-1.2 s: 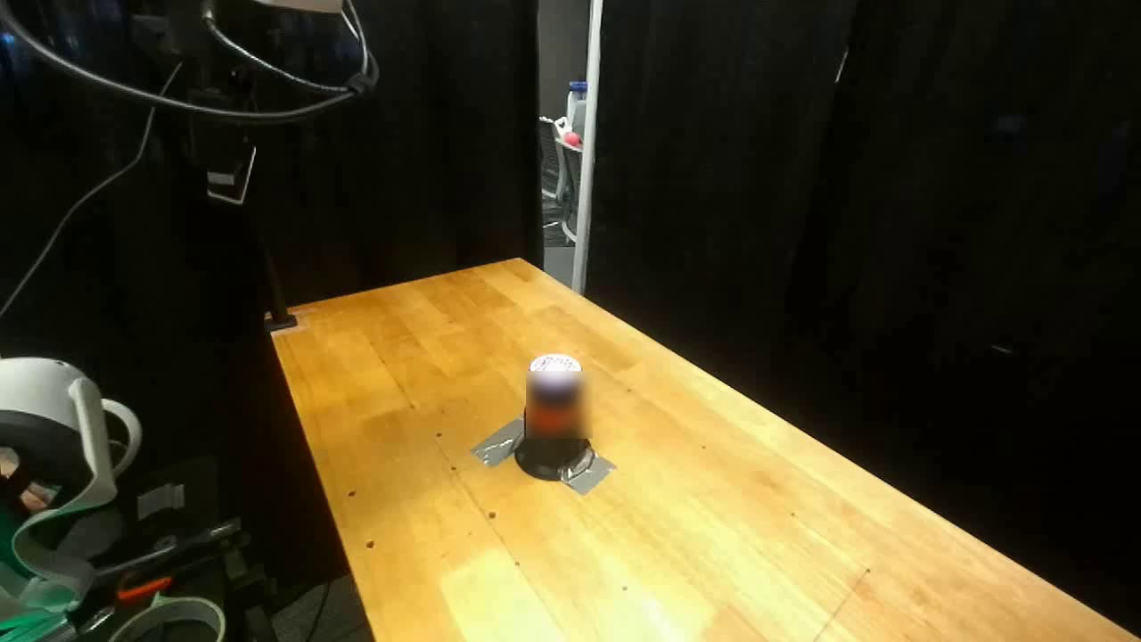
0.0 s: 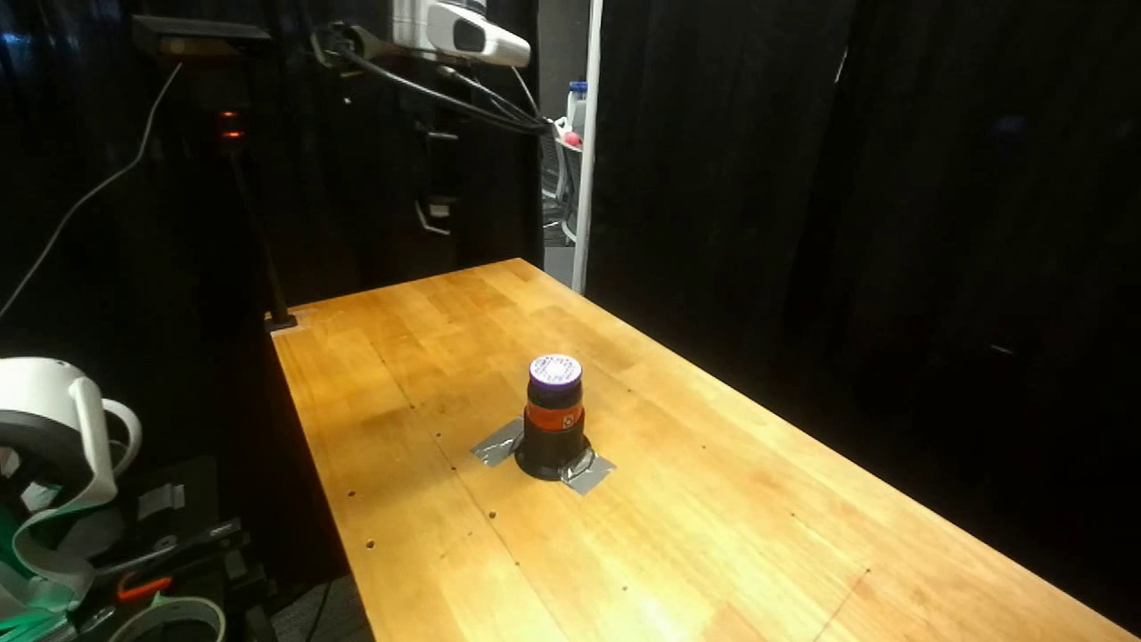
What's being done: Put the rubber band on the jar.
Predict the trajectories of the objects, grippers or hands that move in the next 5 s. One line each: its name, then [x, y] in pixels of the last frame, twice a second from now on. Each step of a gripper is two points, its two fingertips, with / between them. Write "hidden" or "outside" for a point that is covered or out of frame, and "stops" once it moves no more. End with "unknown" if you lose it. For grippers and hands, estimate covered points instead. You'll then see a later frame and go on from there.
thin rubber band: [430, 218] [539, 284] [590, 334] [587, 352] [583, 364] [582, 374] [566, 363] [555, 369] [546, 378] [556, 388] [550, 390]
gripper: [440, 236]/[429, 215] [551, 301]/[537, 277] [600, 351]/[585, 326] [591, 368]/[578, 343] [588, 382]/[577, 354] [586, 398]/[577, 367] [569, 387]/[559, 355] [549, 381]/[536, 345] [547, 401]/[536, 363] [559, 410]/[550, 371] [556, 406]/[548, 367]

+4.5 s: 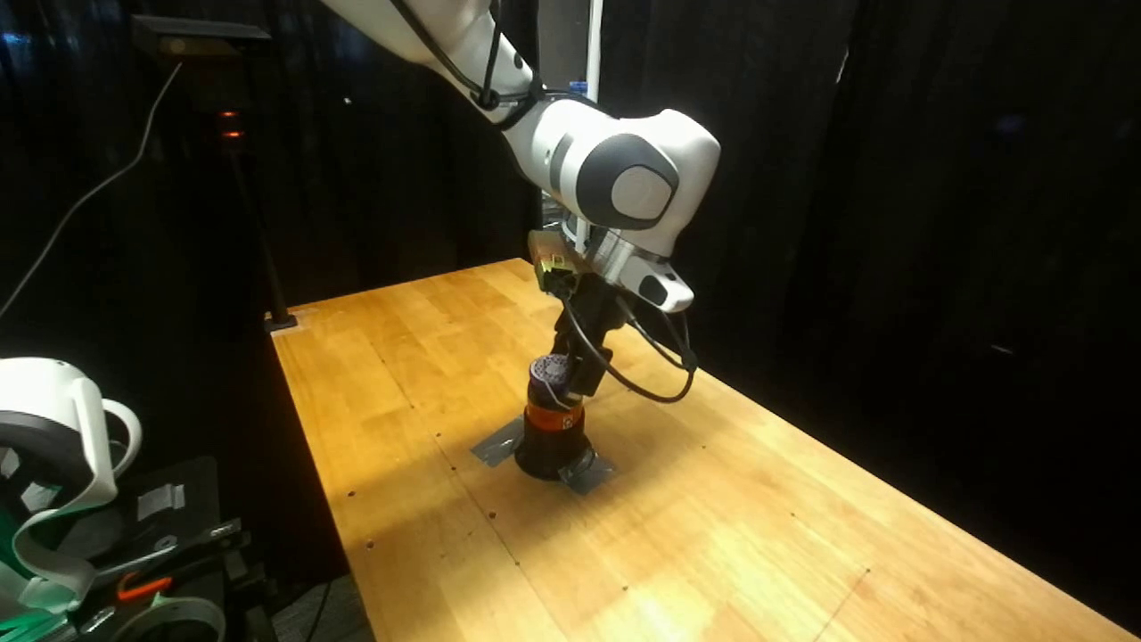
gripper: [560, 410]/[551, 370] [555, 405]/[547, 366] [532, 404]/[526, 363] [523, 413]/[524, 380] [511, 402]/[512, 395] [509, 393]/[510, 388] [521, 387]/[521, 383] [521, 372]/[522, 367] [517, 361]/[517, 355] [525, 339]/[524, 334] [494, 312]/[490, 287]

